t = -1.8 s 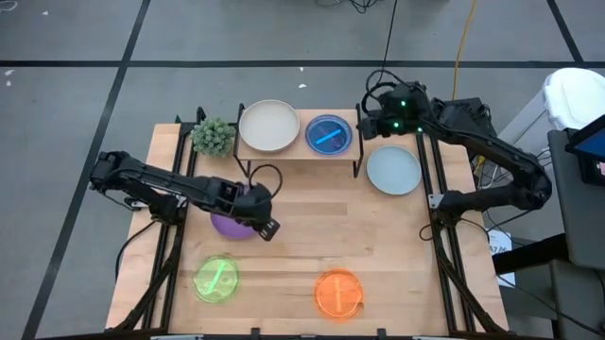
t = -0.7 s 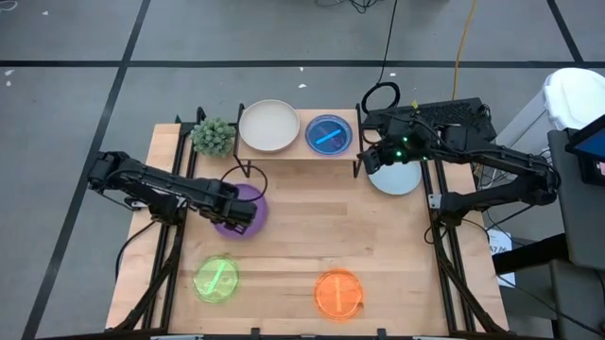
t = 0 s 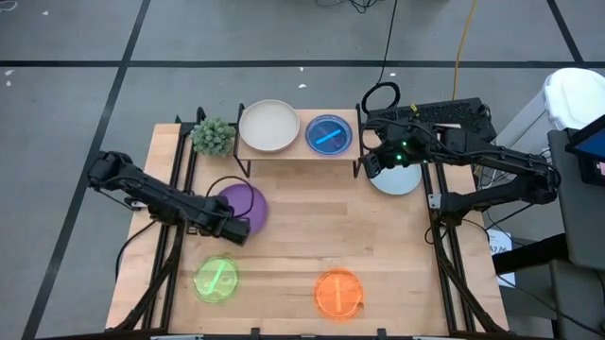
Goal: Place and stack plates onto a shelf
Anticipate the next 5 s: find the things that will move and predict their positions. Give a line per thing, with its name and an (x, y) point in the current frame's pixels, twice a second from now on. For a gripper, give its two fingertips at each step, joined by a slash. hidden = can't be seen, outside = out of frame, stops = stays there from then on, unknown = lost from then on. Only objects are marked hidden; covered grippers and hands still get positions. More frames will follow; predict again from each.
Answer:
purple plate: (239, 211) (239, 211) (239, 211) (246, 213) (258, 221) (267, 224) (278, 215) (284, 182) (277, 135) (267, 110) (268, 119)
robot's left gripper: (217, 229)/(230, 230) (212, 227)/(224, 224) (215, 229)/(227, 226) (221, 228)/(228, 226) (230, 225)/(230, 225) (239, 223)/(239, 223) (251, 213)/(252, 213) (261, 173)/(262, 173) (252, 132)/(252, 132) (238, 115)/(238, 115) (240, 121)/(240, 121)
robot's right gripper: (359, 159)/(363, 157) (359, 163)/(363, 161) (360, 168)/(363, 166) (360, 168)/(364, 166) (361, 170)/(364, 167) (357, 172)/(360, 170) (358, 171)/(362, 169) (362, 172)/(365, 170) (362, 168)/(366, 165) (360, 155)/(364, 152) (360, 155)/(364, 152)

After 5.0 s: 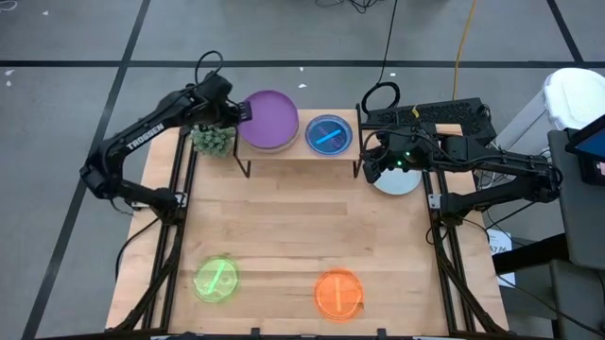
robot's left gripper: (240, 121)/(240, 121) (242, 125)/(243, 124) (241, 125)/(244, 124) (238, 123)/(245, 121) (238, 125)/(239, 125) (237, 125)/(238, 125) (232, 117)/(239, 117) (250, 133)/(257, 136) (257, 154)/(264, 159) (248, 122)/(251, 125) (248, 117)/(248, 117)
robot's right gripper: (360, 155)/(364, 152) (361, 154)/(364, 151) (361, 154)/(364, 151) (361, 154)/(364, 151) (360, 154)/(364, 151) (360, 154)/(364, 151) (364, 161)/(367, 158) (378, 170)/(382, 168) (374, 195)/(378, 194) (368, 209)/(372, 209) (369, 214)/(373, 213)

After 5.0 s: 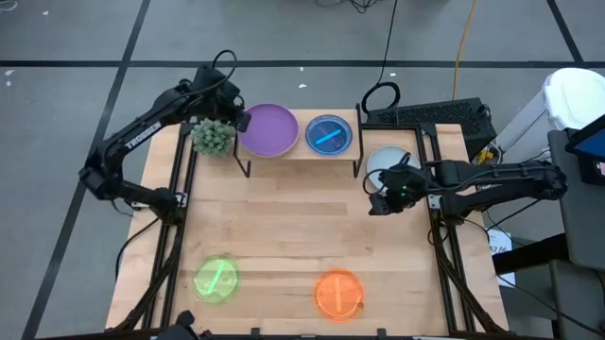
robot's left gripper: (248, 117)/(248, 117) (238, 115)/(238, 115) (238, 125)/(238, 125) (237, 120)/(237, 120) (239, 123)/(239, 123) (242, 126)/(242, 126) (242, 127)/(242, 127) (242, 130)/(242, 130) (245, 127)/(245, 127) (252, 134)/(252, 134) (263, 173)/(263, 173)
robot's right gripper: (369, 214)/(373, 213) (371, 212)/(374, 212) (371, 210)/(374, 210) (371, 210)/(374, 209) (371, 210)/(374, 210) (371, 210)/(374, 210) (371, 210)/(374, 210) (371, 210)/(374, 210) (370, 210)/(373, 209) (370, 210)/(373, 210) (370, 227)/(373, 225)

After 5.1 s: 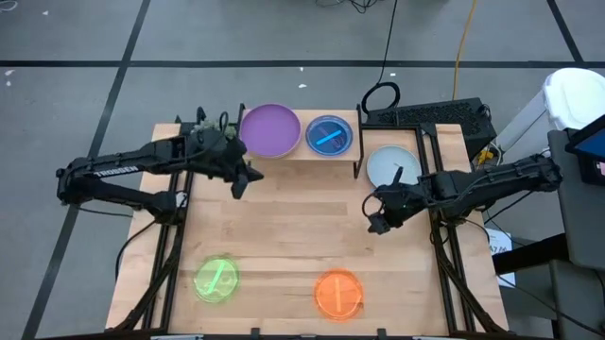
translucent orange plate: (338, 294) (338, 294) (338, 294) (338, 294) (338, 294) (338, 294) (338, 296) (338, 298) (338, 300) (337, 288) (334, 254)
robot's left gripper: (263, 177)/(263, 177) (269, 185)/(269, 185) (268, 195)/(268, 195) (267, 198)/(267, 198) (267, 212)/(267, 212) (275, 220)/(276, 220) (275, 220)/(275, 220) (275, 219)/(275, 220) (275, 217)/(276, 217) (275, 214)/(275, 215) (275, 208)/(275, 209)
robot's right gripper: (369, 230)/(373, 228) (357, 251)/(362, 246) (352, 267)/(358, 262) (353, 272)/(359, 264) (353, 274)/(358, 266) (351, 275)/(356, 268) (351, 282)/(356, 276) (353, 286)/(355, 283) (353, 285)/(353, 284) (349, 281)/(349, 281) (343, 246)/(343, 246)

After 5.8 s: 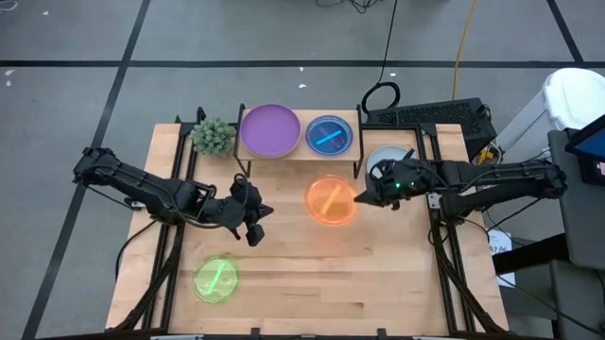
translucent orange plate: (331, 200) (329, 175) (328, 152) (329, 135) (327, 123) (326, 113) (330, 116) (335, 119) (332, 120) (333, 124) (332, 131)
robot's left gripper: (273, 211)/(273, 211) (274, 209)/(274, 209) (275, 205)/(275, 205) (275, 205)/(275, 205) (274, 204)/(275, 205) (274, 203)/(274, 203) (274, 203)/(275, 203) stops
robot's right gripper: (354, 200)/(354, 200) (353, 171)/(353, 171) (352, 150)/(352, 150) (352, 137)/(352, 137) (349, 120)/(349, 120) (347, 116)/(347, 116) (355, 121)/(355, 121) (356, 120)/(356, 120) (352, 122)/(352, 122) (354, 126)/(354, 126) (354, 130)/(355, 130)

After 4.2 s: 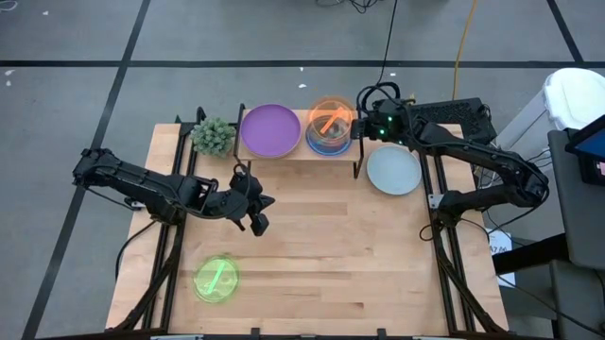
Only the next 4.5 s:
translucent orange plate: (332, 121) (333, 126) (331, 134) stops
robot's left gripper: (275, 200)/(275, 200) (276, 199)/(276, 199) (276, 199)/(276, 199) (275, 199)/(275, 199) (258, 216)/(258, 217) (257, 218)/(258, 219) (259, 214)/(259, 215) stops
robot's right gripper: (352, 123)/(352, 123) (354, 129)/(354, 129) (353, 130)/(355, 130) (352, 134)/(355, 134) (364, 150)/(367, 150) (367, 178)/(370, 179) (379, 196)/(384, 195) (376, 191)/(381, 185) (380, 195)/(383, 188) (384, 195)/(386, 192)

